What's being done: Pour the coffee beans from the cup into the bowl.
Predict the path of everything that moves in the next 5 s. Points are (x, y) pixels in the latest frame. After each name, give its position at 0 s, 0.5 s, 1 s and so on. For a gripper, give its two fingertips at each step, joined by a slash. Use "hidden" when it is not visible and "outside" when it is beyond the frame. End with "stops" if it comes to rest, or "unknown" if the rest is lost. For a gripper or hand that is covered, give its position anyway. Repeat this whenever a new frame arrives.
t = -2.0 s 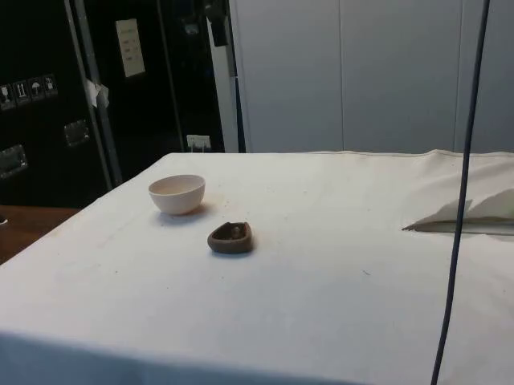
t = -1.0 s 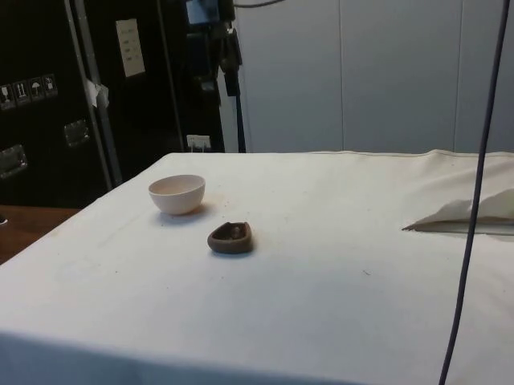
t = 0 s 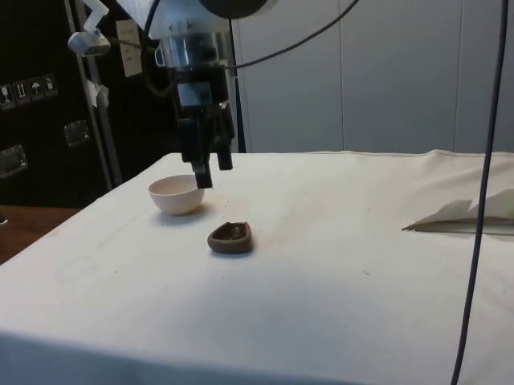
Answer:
black two-finger gripper: (205, 186)/(226, 168) (202, 204)/(222, 184) (201, 223)/(221, 201) (202, 238)/(221, 214) (206, 243)/(224, 216) (204, 256)/(225, 229) (206, 258)/(226, 231) (209, 260)/(228, 232) (212, 261)/(230, 233) (216, 261)/(231, 234) (220, 256)/(229, 239)

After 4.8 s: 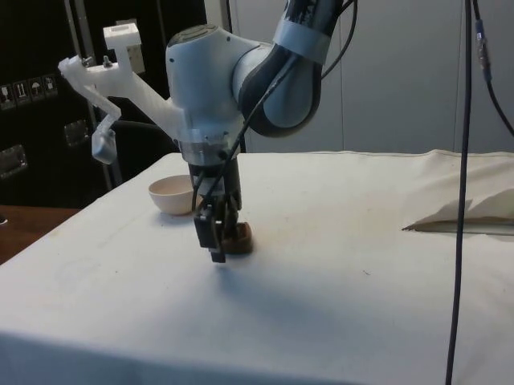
small brown wooden cup: (230, 238) (230, 237) (220, 206) (195, 176) (174, 159) (153, 143) (132, 127) (137, 129) (145, 133) (156, 139) (158, 144)
black two-finger gripper: (218, 260)/(230, 237) (222, 251)/(226, 243) (213, 221)/(216, 213) (187, 190)/(191, 182) (165, 172)/(169, 165) (142, 154)/(147, 148) (120, 136)/(125, 131) (127, 138)/(132, 132) (137, 140)/(142, 134) (150, 145)/(155, 139) (152, 149)/(156, 143)

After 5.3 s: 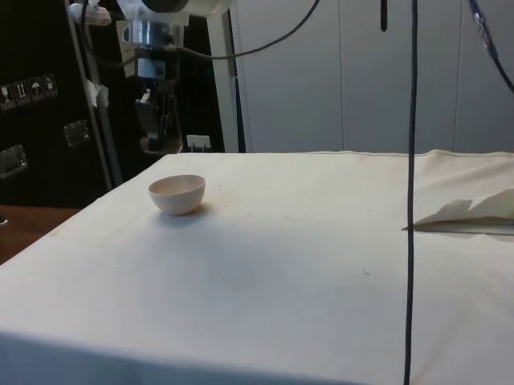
small brown wooden cup: (161, 145) (163, 145) (164, 150) (169, 151) (168, 152) (168, 153) (167, 153) (168, 154) (169, 154) (169, 155) (167, 150)
black two-finger gripper: (155, 149)/(160, 144) (157, 150)/(162, 145) (159, 154)/(164, 150) (164, 152)/(169, 148) (163, 152)/(168, 148) (162, 151)/(167, 148) (161, 149)/(167, 147) (161, 148)/(167, 145) (163, 146)/(168, 144) (164, 145)/(169, 144) (161, 137)/(167, 137)

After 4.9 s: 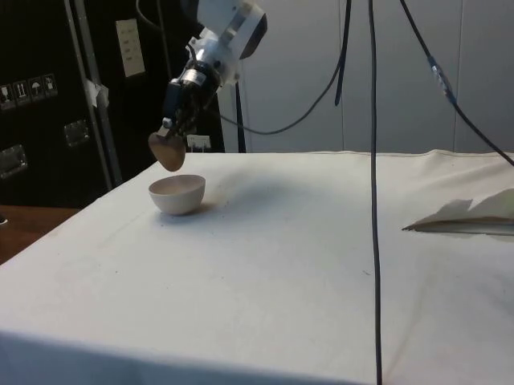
small brown wooden cup: (168, 151) (165, 145) (165, 139) (165, 134) (164, 130) (162, 125) (162, 121) (162, 122) (164, 126) (167, 128) (172, 128)
black two-finger gripper: (161, 139)/(167, 138) (159, 131)/(165, 132) (158, 123)/(164, 124) (158, 116)/(163, 119) (157, 111)/(163, 114) (157, 104)/(162, 107) (157, 99)/(163, 103) (157, 101)/(163, 104) (158, 106)/(164, 109) (161, 108)/(166, 111) (166, 108)/(171, 111)

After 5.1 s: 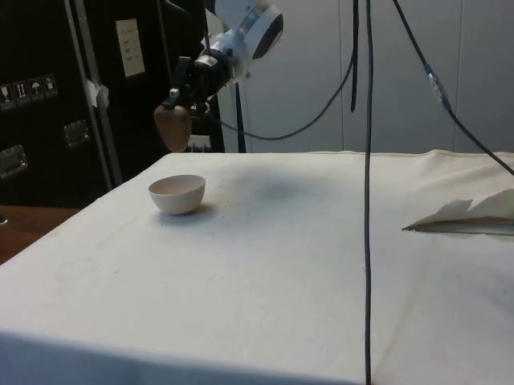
small brown wooden cup: (173, 128) (186, 125) (196, 127) (203, 133) (207, 137) (207, 143) (215, 150) (226, 160) (233, 168) (240, 175) (245, 182)
black two-finger gripper: (167, 107)/(172, 111) (181, 107)/(185, 110) (192, 110)/(196, 113) (199, 117)/(203, 119) (205, 124)/(208, 126) (208, 132)/(210, 133) (217, 139)/(218, 140) (228, 151)/(229, 152) (236, 161)/(237, 161) (243, 170)/(243, 169) (249, 178)/(248, 176)

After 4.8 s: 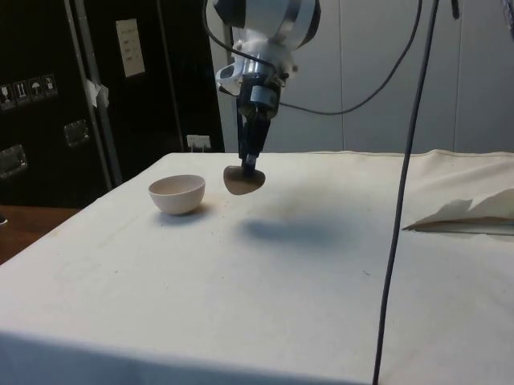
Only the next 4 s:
small brown wooden cup: (243, 180) (248, 185) (250, 189) (250, 191) (250, 193) (250, 194) (251, 196) (257, 205) (258, 214)
black two-finger gripper: (247, 175)/(247, 173) (252, 182)/(251, 180) (255, 187)/(253, 184) (255, 192)/(253, 188) (255, 195)/(252, 192) (256, 197)/(252, 193) (258, 198)/(254, 195) (264, 207)/(259, 203) (268, 214)/(259, 210)

